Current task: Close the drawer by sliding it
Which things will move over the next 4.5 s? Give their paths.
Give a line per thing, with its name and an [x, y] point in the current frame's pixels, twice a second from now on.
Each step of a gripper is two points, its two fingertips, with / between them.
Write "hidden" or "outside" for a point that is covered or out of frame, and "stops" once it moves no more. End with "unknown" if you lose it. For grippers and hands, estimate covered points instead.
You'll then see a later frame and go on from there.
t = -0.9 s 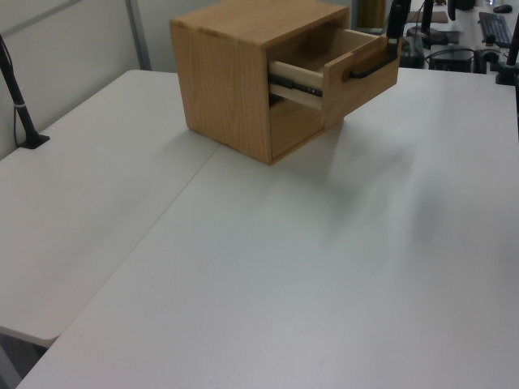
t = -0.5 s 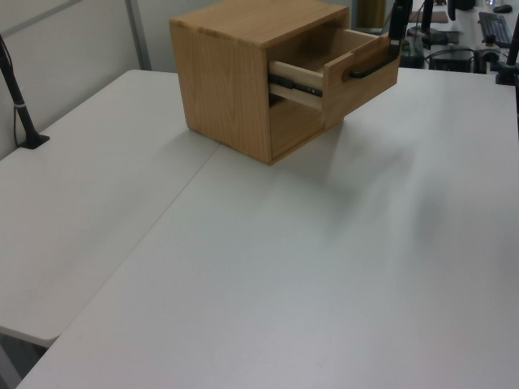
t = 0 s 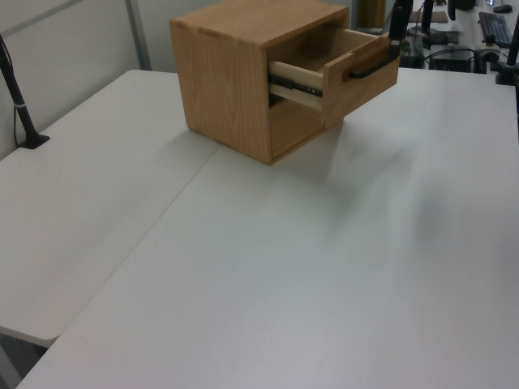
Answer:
wooden drawer with black handle: [334, 70] [334, 70] [334, 70] [334, 70] [309, 63] [293, 57] [289, 56] stops
gripper: [400, 38]/[393, 55] [413, 39]/[414, 55] [413, 56]/[410, 61] [385, 74]/[385, 74] [349, 70]/[349, 70] [320, 60]/[320, 60] [323, 59]/[320, 60] [370, 30]/[350, 41] [397, 34]/[376, 47] [397, 39]/[387, 55]

